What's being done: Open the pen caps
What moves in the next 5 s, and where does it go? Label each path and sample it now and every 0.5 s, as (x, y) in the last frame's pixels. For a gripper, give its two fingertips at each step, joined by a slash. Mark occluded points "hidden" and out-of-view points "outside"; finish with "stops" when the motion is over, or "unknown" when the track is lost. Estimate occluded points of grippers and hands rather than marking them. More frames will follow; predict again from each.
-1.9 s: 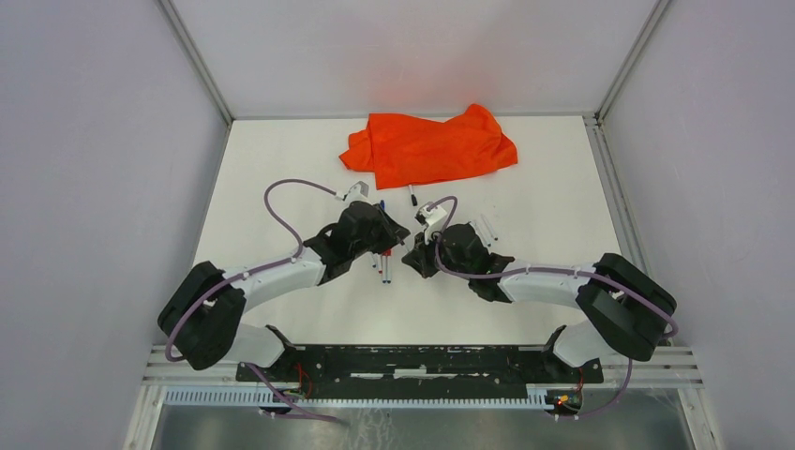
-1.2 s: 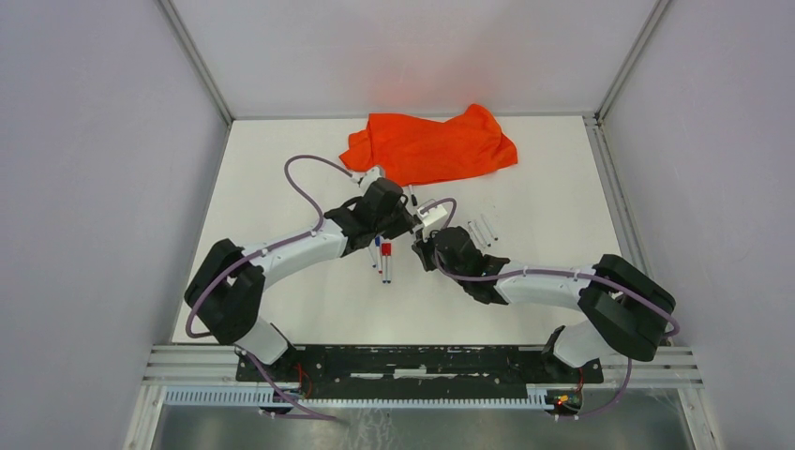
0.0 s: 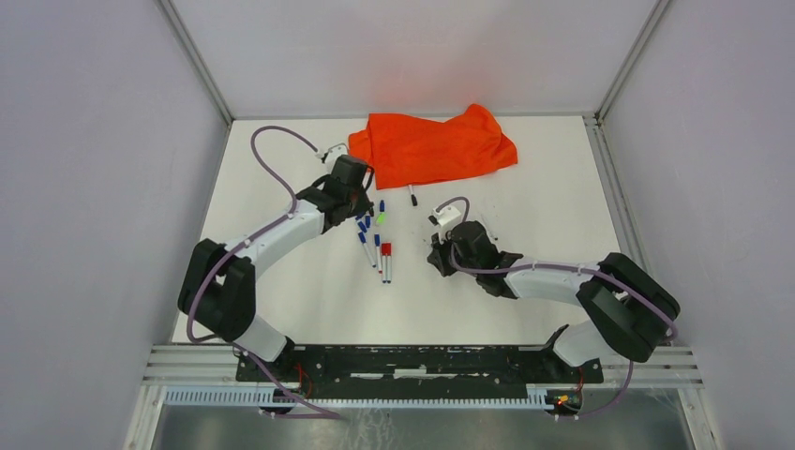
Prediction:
white pen with black tip: (435, 246) hidden hidden hidden hidden hidden hidden (462, 242) stops
white pen with red tip: (389, 264) (389, 264) (389, 264) (389, 264) (389, 264) (390, 263) (392, 263) (395, 263) (413, 271) (415, 265) (413, 263)
red pen cap: (389, 250) (389, 250) (389, 250) (389, 250) hidden hidden hidden hidden hidden (405, 251) (403, 251)
robot's left gripper: (361, 203)/(365, 202) (343, 217)/(347, 216) (340, 225)/(349, 222) (339, 220)/(351, 214) (335, 222)/(355, 210) (330, 222)/(349, 208) (327, 221)/(346, 207) (326, 222)/(345, 208) (341, 231)/(359, 217) (377, 247)/(394, 237) (393, 251)/(408, 242)
robot's right gripper: (431, 257)/(431, 257) (447, 251)/(447, 251) (452, 246)/(456, 244) (443, 244)/(450, 240) (401, 247)/(410, 242) (388, 257)/(397, 251) (387, 260)/(397, 254) (393, 258)/(394, 258) (413, 266)/(413, 266) (410, 261)/(410, 261) (409, 257)/(409, 257)

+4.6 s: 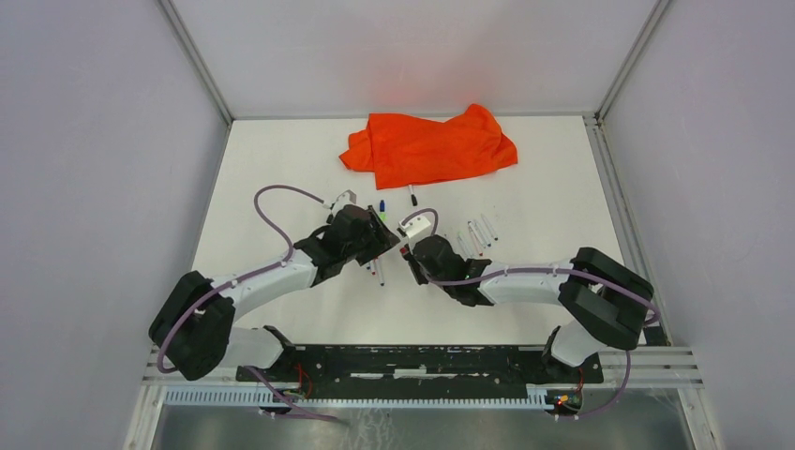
red pen cap: (405, 251) (402, 251) hidden hidden hidden hidden hidden (388, 242) (363, 240) (347, 243) (347, 240)
robot's left gripper: (381, 248)/(397, 239) (395, 250)/(410, 241) (402, 250)/(413, 244) (408, 248)/(413, 245) (410, 246)/(413, 244) (418, 241)/(421, 240) (412, 241)/(416, 240) (388, 236)/(392, 235) (358, 234)/(362, 232) (343, 239)/(346, 237) (338, 238)/(348, 232)
robot's right gripper: (411, 260)/(411, 260) (409, 258)/(409, 258) (412, 256)/(412, 256) (415, 257)/(415, 257) (415, 257)/(415, 257) (413, 258)/(418, 254) (423, 261)/(429, 256) (424, 275)/(430, 269) (421, 278)/(425, 274) (428, 267)/(428, 267) (444, 253)/(444, 253)

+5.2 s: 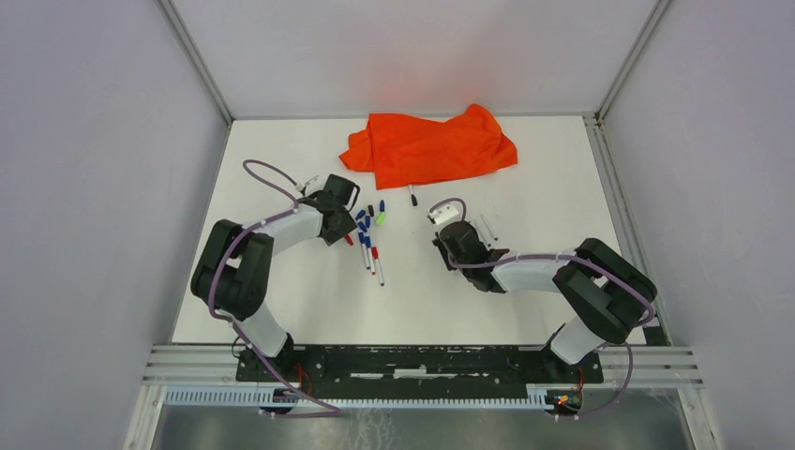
white pen with red tip: (379, 266) (379, 266) (379, 266) (379, 266) (379, 266) (379, 266) hidden hidden hidden (397, 260) (396, 262)
white pen with blue cap: (370, 255) (370, 255) (370, 255) (370, 255) (370, 255) (365, 256) (349, 258) (343, 259) (343, 259) (343, 259) hidden
white pen with blue cap: (365, 251) (365, 251) (365, 251) (365, 251) (365, 251) (360, 251) (347, 252) (342, 252) (342, 252) hidden hidden
robot's left gripper: (336, 237)/(348, 230) (335, 233)/(349, 223) (336, 226)/(350, 215) (332, 233)/(348, 221) (328, 229)/(343, 216) (327, 230)/(342, 217) (326, 229)/(341, 216) (328, 232)/(343, 219) (349, 247)/(365, 235) (366, 260)/(383, 250) (375, 252)/(390, 242)
robot's right gripper: (448, 248)/(448, 248) (451, 246)/(453, 244) (441, 247)/(447, 243) (393, 255)/(401, 248) (380, 264)/(388, 258) (376, 268)/(384, 262) (380, 267)/(382, 266) (392, 266)/(392, 266) (402, 265)/(402, 265) (395, 262)/(395, 262) (392, 265)/(392, 265)

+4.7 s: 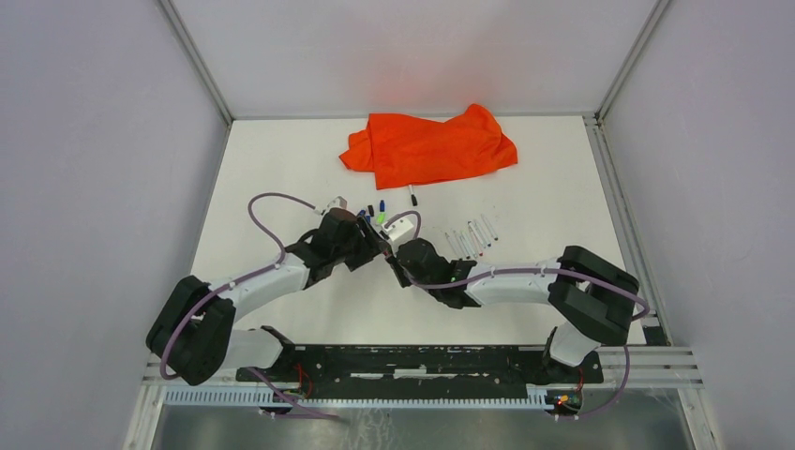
white pen with red tip: (397, 262) (394, 262) (394, 262) (394, 262) (395, 261) (398, 254) (404, 247) hidden hidden hidden hidden
red pen cap: (386, 252) (381, 254) (379, 255) (379, 255) (382, 254) (387, 244) (393, 232) hidden hidden hidden (350, 218)
robot's left gripper: (373, 256)/(389, 246) (374, 254)/(386, 245) (381, 247)/(383, 245) (381, 247)/(383, 245) (384, 247)/(386, 245) (387, 235)/(389, 233) (385, 214)/(387, 211) (345, 221)/(349, 220) (338, 225)/(347, 222) (338, 221)/(351, 216) (333, 235)/(348, 228)
robot's right gripper: (393, 263)/(393, 263) (390, 265)/(390, 265) (388, 267)/(388, 267) (386, 269)/(388, 267) (388, 270)/(388, 270) (401, 263)/(401, 263) (430, 267)/(430, 267) (446, 253)/(446, 253) (444, 252)/(452, 248) (447, 256)/(454, 251) (436, 254)/(445, 249)

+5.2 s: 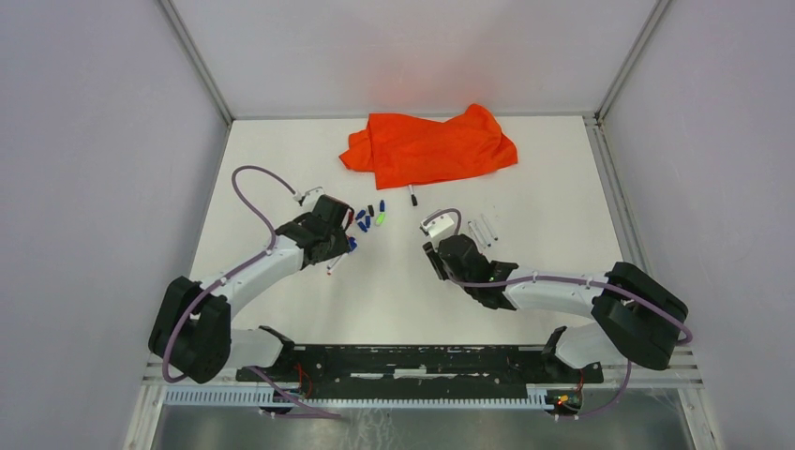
red pen cap: hidden (345, 240) hidden hidden hidden hidden hidden hidden hidden (323, 234) (323, 234)
white pen with blue cap: (342, 252) (342, 252) (341, 249) (343, 246) (345, 243) (353, 241) (360, 239) (370, 239) (384, 244) (396, 249) (398, 251)
robot's left gripper: (330, 250)/(343, 245) (326, 257)/(337, 253) (323, 261)/(334, 257) (330, 257)/(335, 256) (338, 255)/(338, 255) (341, 247)/(341, 247) (347, 236)/(347, 236) (375, 250)/(375, 250) (389, 257)/(389, 257) (394, 264)/(394, 264) (395, 265)/(395, 265)
robot's right gripper: (433, 256)/(442, 250) (431, 256)/(440, 250) (430, 256)/(440, 250) (430, 256)/(439, 250) (430, 256)/(440, 249) (429, 256)/(439, 250) (417, 244)/(429, 237) (406, 237)/(417, 231) (399, 238)/(408, 233) stops

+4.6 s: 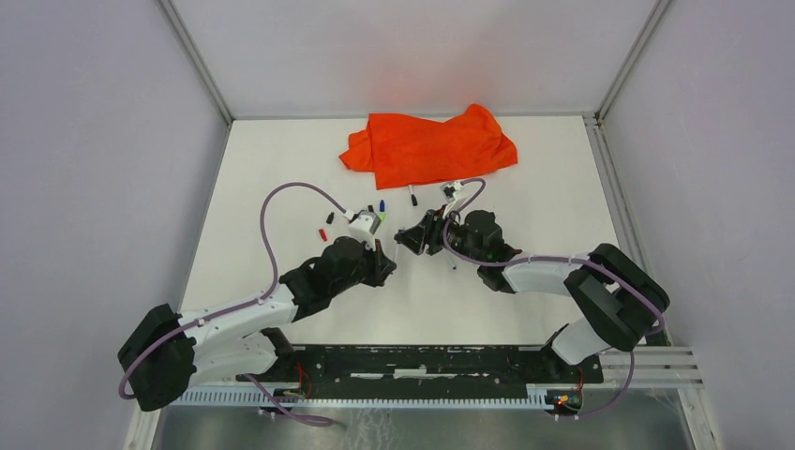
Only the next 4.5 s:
robot's left gripper: (394, 264)/(394, 264) (396, 266)/(396, 266) (396, 267)/(396, 267) (394, 257)/(406, 261) (404, 261)/(406, 261) (411, 263)/(411, 263) (414, 262)/(414, 262) (415, 260)/(416, 260) (413, 252)/(413, 252) (417, 248)/(417, 248)
robot's right gripper: (395, 237)/(405, 232) (396, 237)/(403, 234) (396, 232)/(396, 232) (399, 237)/(399, 237) (398, 239)/(398, 239) (403, 238)/(403, 238) (407, 236)/(407, 236) (412, 237)/(412, 237) (414, 228)/(414, 228) (413, 222)/(413, 222)

